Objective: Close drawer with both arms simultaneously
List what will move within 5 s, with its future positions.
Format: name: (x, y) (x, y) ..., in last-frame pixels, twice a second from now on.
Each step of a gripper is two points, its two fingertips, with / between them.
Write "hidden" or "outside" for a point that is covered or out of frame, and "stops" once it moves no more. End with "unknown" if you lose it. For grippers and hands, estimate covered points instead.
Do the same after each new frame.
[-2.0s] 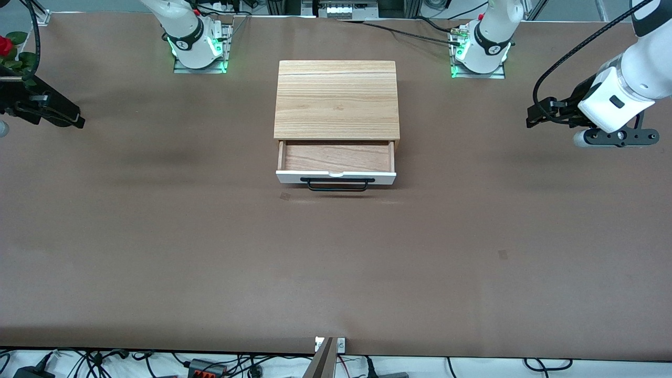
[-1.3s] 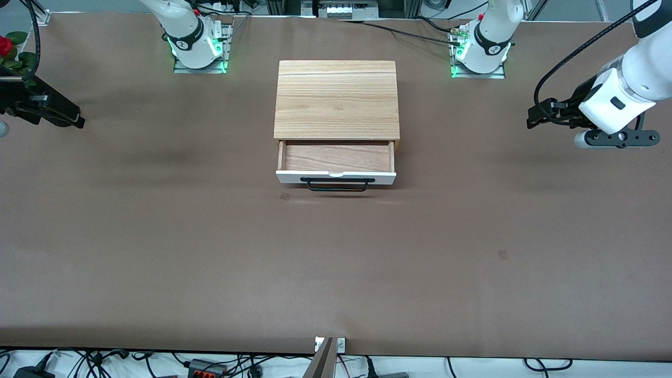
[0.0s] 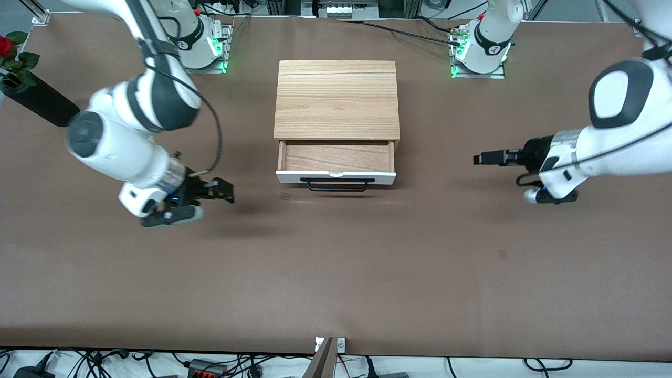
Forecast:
robot's left gripper: (474, 160)/(500, 161) (447, 180)/(466, 181) (420, 189)/(438, 189) (396, 192)/(416, 188) (385, 192)/(408, 187) (377, 186)/(402, 183) (374, 184)/(400, 182) (371, 182)/(397, 181) (366, 180)/(393, 179) (365, 179)/(391, 178) (364, 174)/(391, 174)
robot's right gripper: (199, 207)/(230, 200) (248, 211)/(277, 203) (275, 208)/(303, 202) (279, 205)/(306, 201) (284, 197)/(311, 193) (286, 194)/(313, 190) (288, 193)/(315, 189) (290, 192)/(317, 187) (291, 191)/(318, 186) (290, 187)/(317, 182) (290, 182)/(317, 178)

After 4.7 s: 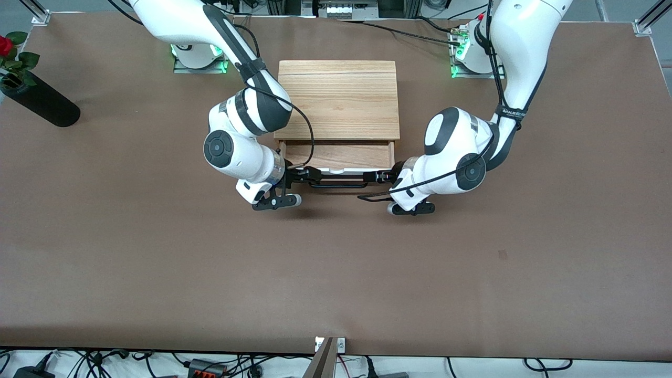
white wooden drawer with black handle: (336, 162) (336, 157) (336, 154) (336, 151) stops
robot's left gripper: (364, 178)/(391, 177) (364, 171)/(390, 172) (363, 162)/(390, 163) (363, 157)/(390, 158) (363, 150)/(390, 152) (362, 150)/(389, 151) (361, 150)/(388, 151) (361, 150)/(388, 151) (362, 154)/(390, 155) (379, 172)/(406, 171) (419, 174)/(450, 171)
robot's right gripper: (290, 186)/(317, 181) (290, 180)/(317, 175) (290, 171)/(317, 166) (290, 166)/(317, 161) (290, 159)/(317, 153) (289, 156)/(316, 151) (289, 156)/(316, 150) (288, 149)/(315, 142) (281, 153)/(310, 145) (234, 158)/(268, 148) (153, 155)/(194, 151)

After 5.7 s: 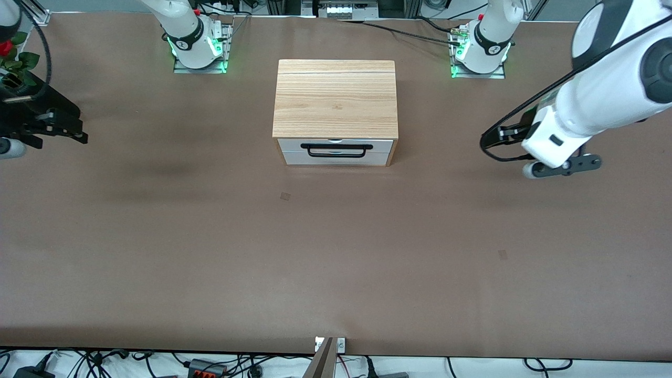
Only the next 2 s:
robot's left gripper: (486, 144)/(524, 138) (519, 151)/(556, 141) (510, 136)/(548, 128) stops
robot's right gripper: (44, 145)/(86, 140) (61, 130)/(101, 128) (48, 128)/(88, 127) (57, 129)/(97, 127) (57, 128)/(98, 126)

